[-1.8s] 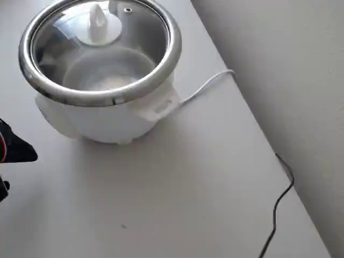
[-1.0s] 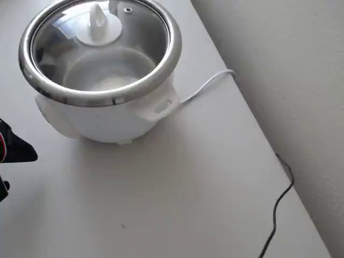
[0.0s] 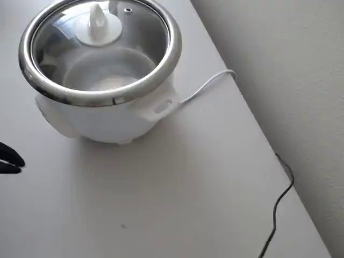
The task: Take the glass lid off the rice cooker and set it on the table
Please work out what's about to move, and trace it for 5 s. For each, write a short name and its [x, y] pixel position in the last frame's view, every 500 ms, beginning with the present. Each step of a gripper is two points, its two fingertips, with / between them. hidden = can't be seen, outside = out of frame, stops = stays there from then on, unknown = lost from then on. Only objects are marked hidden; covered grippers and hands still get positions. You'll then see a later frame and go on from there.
glass lid with white knob: [100, 41] [100, 41] [100, 41] [100, 41] [101, 40] [102, 39] [102, 38] [55, 14] [67, 69] [97, 146] [123, 207]
black robot gripper: [25, 164]/[21, 171] outside outside [86, 12]/[61, 74] [92, 10]/[67, 71] [102, 7]/[78, 67] [112, 3]/[88, 64] outside outside outside [121, 187]/[119, 191]

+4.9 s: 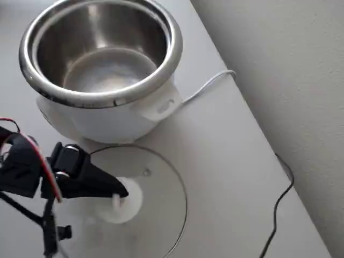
glass lid with white knob: [121, 207] [127, 208] [132, 208] [137, 209] stops
black robot gripper: [127, 192]/[125, 196] [97, 167]/[96, 171] [67, 143]/[66, 146] [42, 128]/[41, 132] [34, 158]/[33, 162] [34, 161]/[33, 165] stops

